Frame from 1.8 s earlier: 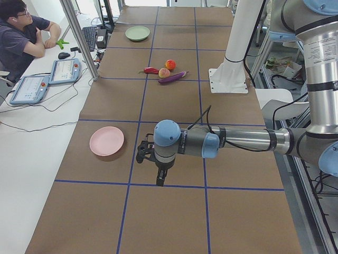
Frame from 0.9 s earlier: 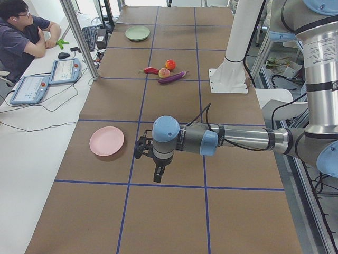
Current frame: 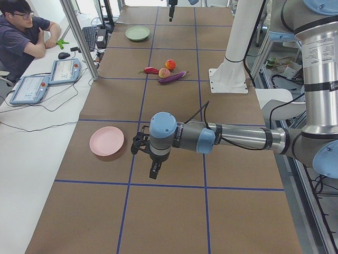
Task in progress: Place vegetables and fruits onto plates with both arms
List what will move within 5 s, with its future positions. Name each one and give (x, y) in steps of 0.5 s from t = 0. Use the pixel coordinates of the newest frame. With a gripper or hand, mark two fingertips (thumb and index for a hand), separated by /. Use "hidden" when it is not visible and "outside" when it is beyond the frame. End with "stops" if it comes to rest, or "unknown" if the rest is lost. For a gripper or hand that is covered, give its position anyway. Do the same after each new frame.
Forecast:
red-yellow round fruit: (171, 65) (171, 65) (171, 65) (171, 65) (171, 65) (171, 65) (168, 62) (161, 52) (153, 41) (148, 37) (145, 35)
human hand on the left: (40, 31)/(40, 28) (39, 31)/(39, 27) (39, 31)/(39, 27) (39, 31)/(39, 27) (39, 31)/(39, 27) (40, 31)/(40, 28) (41, 33)/(41, 30) (42, 36)/(43, 35) (43, 39)/(45, 39) (42, 40)/(45, 41) (41, 41)/(45, 42)
robot's left gripper: (155, 176)/(161, 158) (151, 173)/(157, 155) (151, 173)/(157, 156) (151, 175)/(158, 157) (151, 175)/(158, 157) (151, 175)/(158, 157) (151, 176)/(158, 158) (151, 175)/(157, 157) (147, 172)/(155, 155) stops
robot's right gripper: (171, 22)/(172, 19) (172, 33)/(174, 30) (171, 52)/(173, 46) (170, 62)/(173, 56) (169, 66)/(171, 60) (168, 69)/(170, 62) (169, 69)/(171, 62) (167, 64)/(168, 58) (154, 46)/(154, 41) (145, 35)/(143, 31) (142, 32)/(140, 29)

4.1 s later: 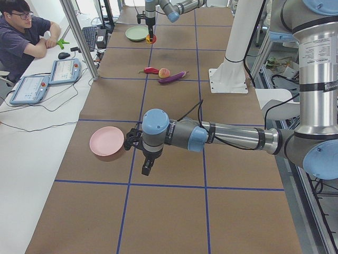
red-yellow round fruit: (151, 39) (147, 37) (144, 34) stops
robot's right gripper: (151, 42)/(151, 38) (144, 34)/(142, 30) (142, 32)/(140, 28) (140, 38)/(140, 33) (144, 52)/(148, 48) (156, 67)/(161, 60) (164, 73)/(168, 65) (164, 75)/(167, 66) (164, 76)/(167, 68) (165, 77)/(167, 70) (162, 74)/(164, 67)

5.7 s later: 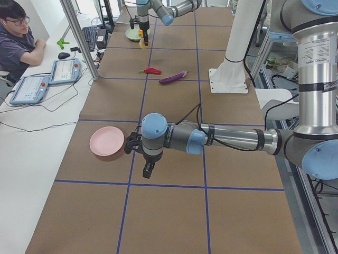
pink-yellow peach: (145, 43) (139, 38) (136, 35) stops
robot's left gripper: (148, 175)/(155, 157) (149, 175)/(156, 157) (149, 175)/(156, 157) (149, 175)/(156, 157) (139, 162)/(147, 145) (133, 139)/(140, 124) (142, 116)/(146, 102) (154, 101)/(155, 89) (165, 85)/(163, 76) (170, 81)/(167, 73) (170, 82)/(166, 75)
robot's right gripper: (147, 46)/(146, 41) (139, 40)/(138, 37) (138, 33)/(136, 29) (137, 32)/(136, 27) (136, 33)/(136, 28) (138, 35)/(138, 30) (141, 34)/(141, 30) (151, 26)/(150, 22) (166, 16)/(164, 12) (178, 11)/(177, 8) (181, 4)/(179, 1)

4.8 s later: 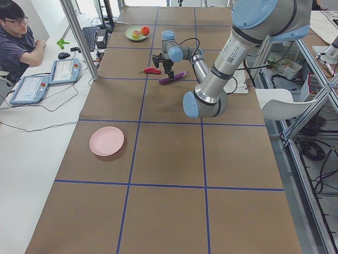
purple eggplant: (173, 78) (173, 78) (173, 78) (171, 77) (169, 77) (156, 85) (140, 104) (126, 127) (114, 147) stops
robot's left gripper: (170, 82)/(166, 74) (171, 82)/(167, 75) (171, 82)/(167, 75) (170, 83)/(167, 78) (167, 82)/(165, 78) (150, 85)/(150, 82) (126, 107)/(129, 104) (108, 139)/(113, 136) (102, 140)/(111, 134) (110, 118)/(117, 109) (137, 89)/(138, 80)

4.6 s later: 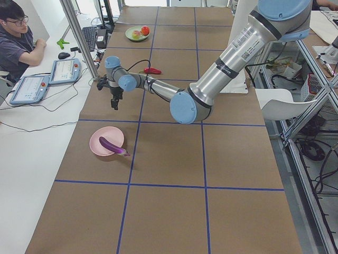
red chili pepper: (151, 71) (151, 71) (151, 71) (151, 71) (151, 71) (151, 71) (151, 71) (144, 75) (132, 82) (120, 89) (113, 108)
robot's left gripper: (117, 110)/(121, 101) (145, 81)/(145, 71) (155, 66)/(156, 58) (154, 69)/(154, 62) (156, 73)/(156, 66) (156, 73)/(157, 68) (155, 73)/(156, 69) (154, 69)/(155, 67) (145, 65)/(145, 62) (127, 83)/(128, 81) (110, 111)/(113, 109)

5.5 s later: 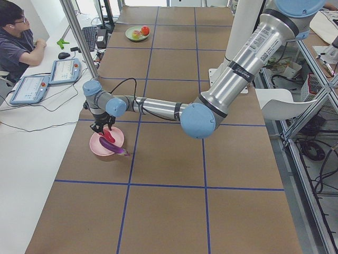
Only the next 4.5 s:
robot's left gripper: (104, 134)/(110, 130) (104, 143)/(117, 134) (104, 150)/(114, 136) (130, 157)/(137, 141) (168, 183)/(170, 163) (174, 189)/(175, 168) (167, 184)/(169, 164) stops

